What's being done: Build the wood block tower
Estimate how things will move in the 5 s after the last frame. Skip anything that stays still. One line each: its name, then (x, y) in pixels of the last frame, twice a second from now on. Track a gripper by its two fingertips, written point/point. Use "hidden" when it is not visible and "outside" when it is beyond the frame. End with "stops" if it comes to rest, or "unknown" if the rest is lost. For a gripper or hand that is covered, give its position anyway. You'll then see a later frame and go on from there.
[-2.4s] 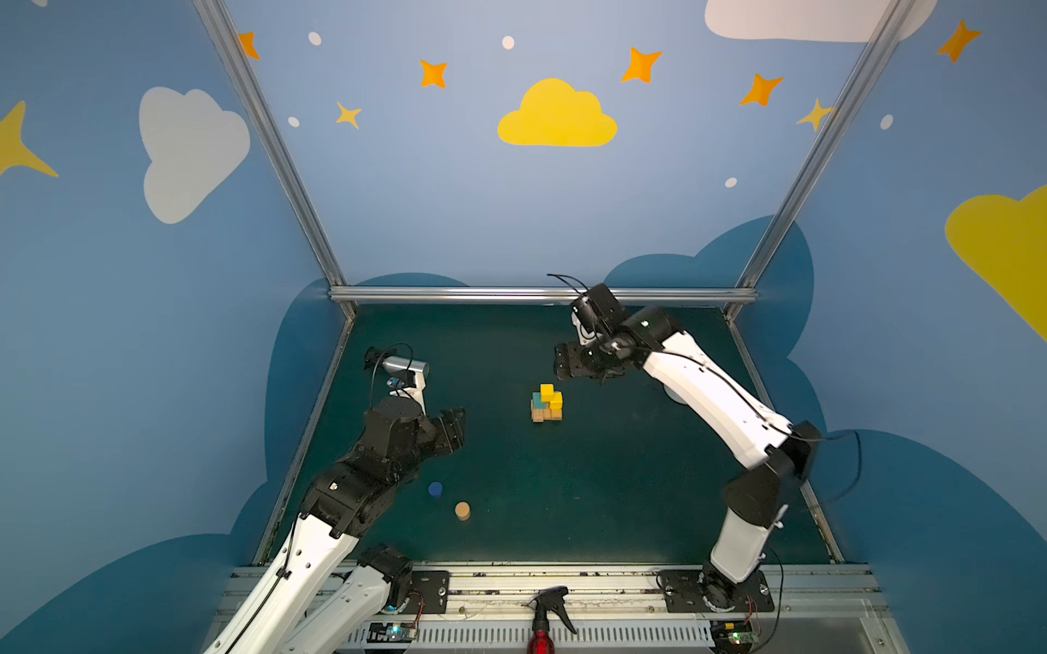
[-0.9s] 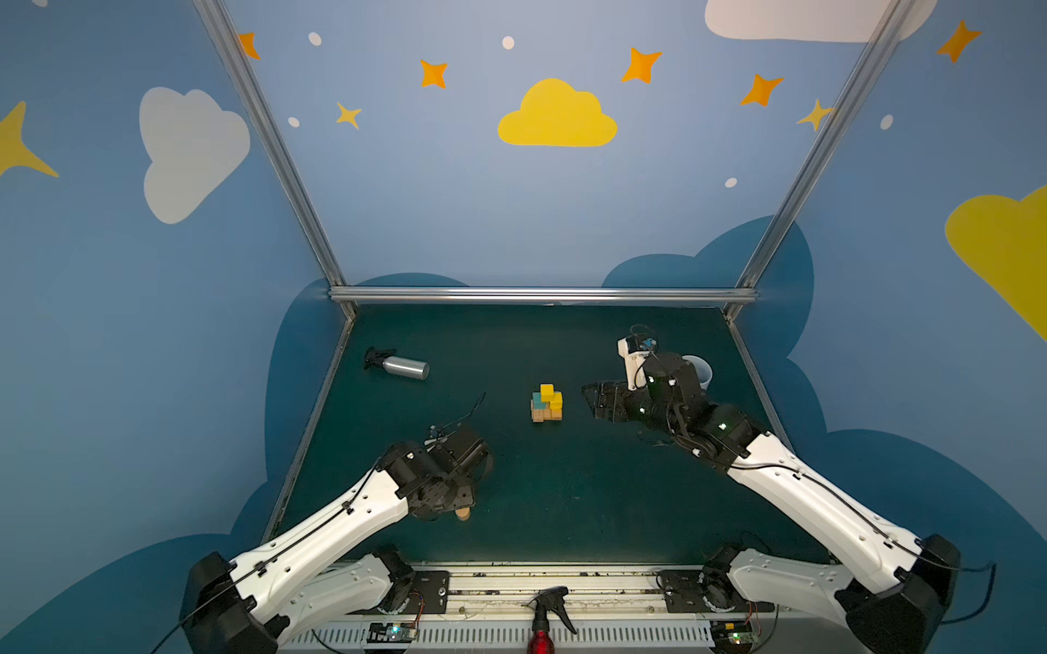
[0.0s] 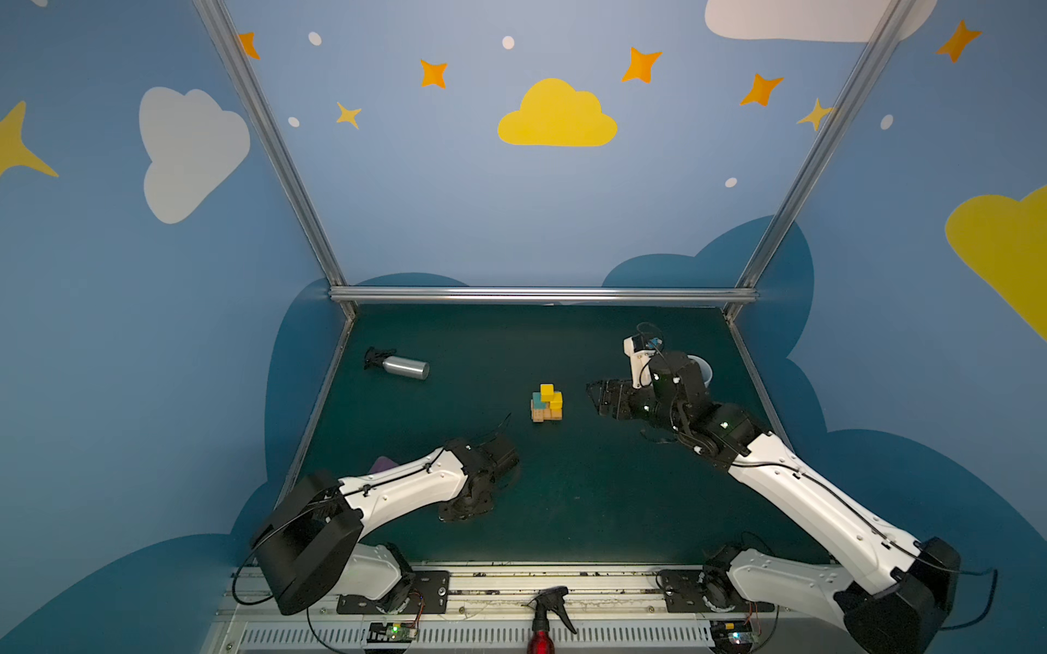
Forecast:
left gripper: (447, 513)/(483, 512) (447, 515)/(482, 513) (448, 515)/(480, 513) (452, 513)/(474, 513) (455, 511)/(469, 511) (457, 505)/(472, 505) (496, 428)/(511, 428) (529, 388)/(544, 388) (536, 383)/(551, 383) stops
right gripper: (595, 407)/(591, 384) (595, 407)/(591, 386) (595, 407)/(591, 386) (595, 407)/(591, 386) (595, 407)/(591, 386) (596, 407)/(593, 386) (605, 410)/(599, 389) (623, 409)/(618, 387) (630, 409)/(625, 387) stops

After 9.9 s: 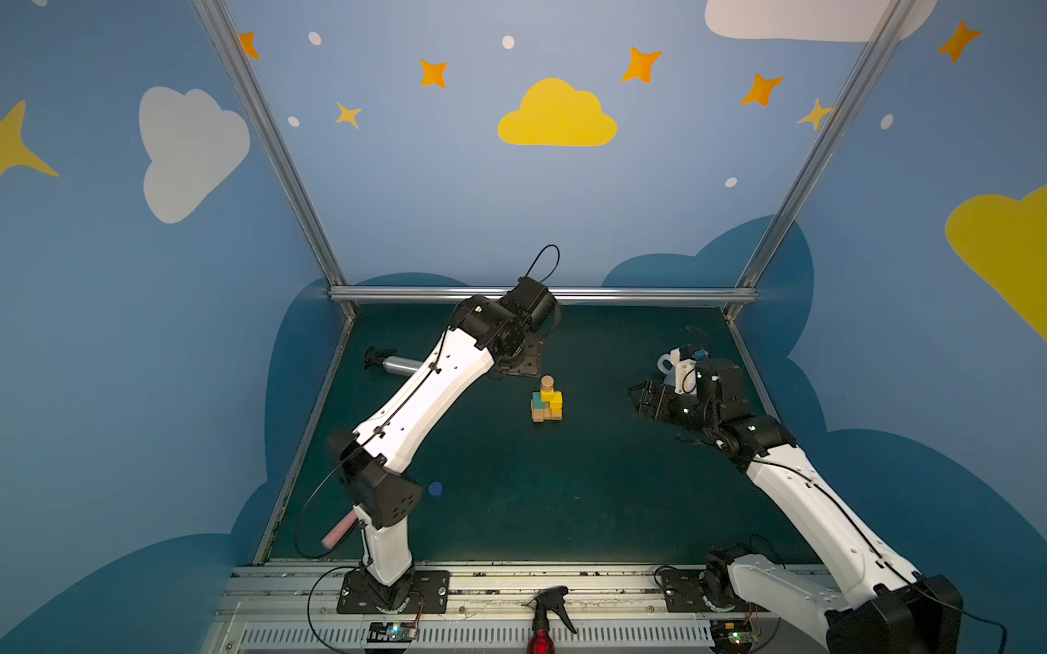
blue cylinder block: (435, 489) (435, 489) hidden hidden (435, 489) (435, 489) (435, 489) (435, 489) (435, 489) hidden (514, 368)
left gripper: (497, 373)/(533, 373) (437, 450)/(473, 450) (414, 500)/(450, 491) (416, 496)/(451, 484) (418, 494)/(452, 481) (420, 493)/(452, 480) (424, 491)/(448, 482) (428, 491)/(444, 484) (430, 483)/(444, 476) (437, 425)/(452, 420) (507, 368)/(522, 366)

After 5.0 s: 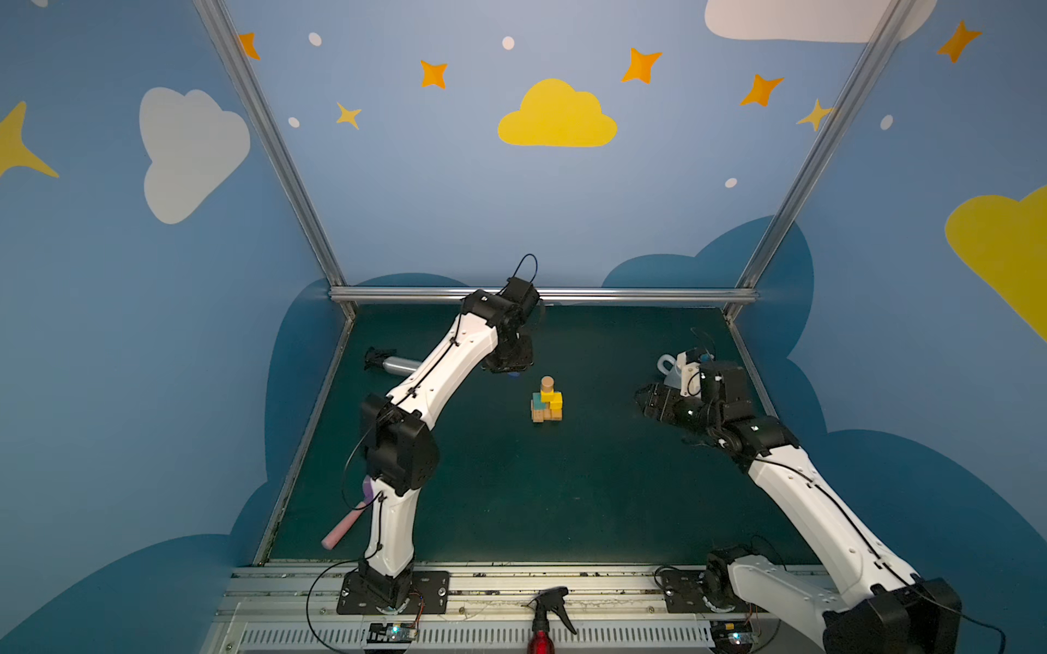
blue cylinder block: (514, 368) (544, 370) (546, 376) stops
left gripper: (507, 368)/(522, 366) (537, 366)/(552, 366) (540, 372)/(554, 372) (540, 374)/(555, 374) (540, 375)/(555, 375) (540, 376)/(555, 376) (540, 376)/(555, 376) (540, 376)/(555, 376) (540, 376)/(555, 376) (540, 376)/(555, 376) (527, 375)/(559, 378)

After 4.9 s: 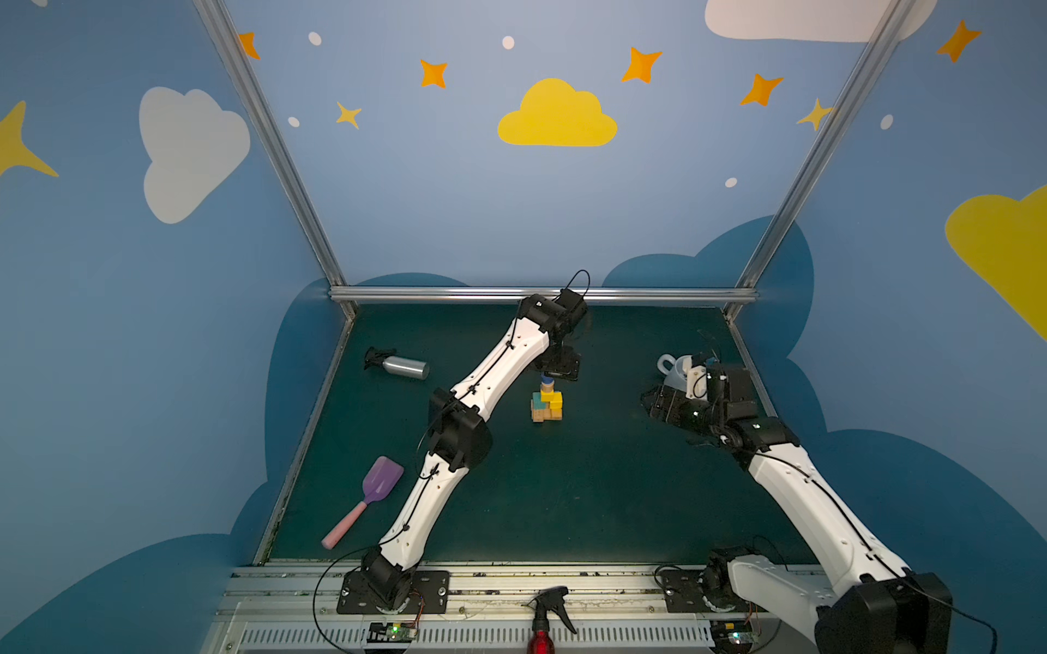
left gripper: (532, 374)/(564, 378) (494, 376)/(526, 378) (456, 377)/(488, 378) (420, 387)/(453, 387) (398, 420)/(431, 422) (397, 412)/(431, 413) (405, 409)/(440, 410) stops
right gripper: (646, 412)/(641, 392) (657, 418)/(658, 401) (667, 425)/(674, 409) (674, 428)/(689, 415) (667, 420)/(694, 414) (660, 412)/(689, 407) stops

